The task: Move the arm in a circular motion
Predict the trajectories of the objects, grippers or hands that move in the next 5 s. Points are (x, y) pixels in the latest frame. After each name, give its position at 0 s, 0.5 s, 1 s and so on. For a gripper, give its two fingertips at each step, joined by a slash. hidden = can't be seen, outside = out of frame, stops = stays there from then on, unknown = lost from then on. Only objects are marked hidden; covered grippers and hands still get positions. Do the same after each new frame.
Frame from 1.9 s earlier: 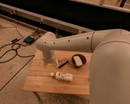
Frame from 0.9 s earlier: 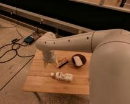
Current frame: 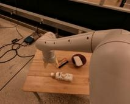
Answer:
robot's right gripper: (46, 69)/(58, 67) (46, 69)/(58, 67) (46, 69)/(58, 67) (51, 70)/(64, 69) (66, 63)/(78, 64) (68, 52)/(79, 53) (55, 49)/(66, 49) (45, 53)/(55, 51) (43, 62)/(54, 59) (53, 65)/(64, 64) (65, 63)/(77, 64)

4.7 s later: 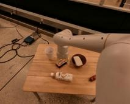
robot's right gripper: (58, 65)/(69, 65) (69, 60)/(81, 62) (68, 53)/(79, 54) (56, 51)/(66, 50) (45, 57)/(56, 54) (38, 68)/(49, 63) (44, 74)/(56, 71) (58, 73)/(71, 74) (73, 65)/(85, 67) (68, 54)/(80, 55) (57, 53)/(67, 52)

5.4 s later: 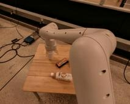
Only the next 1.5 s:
robot's right gripper: (46, 58)/(57, 56) (41, 66)/(53, 62) (44, 72)/(57, 69) (58, 70)/(71, 70)

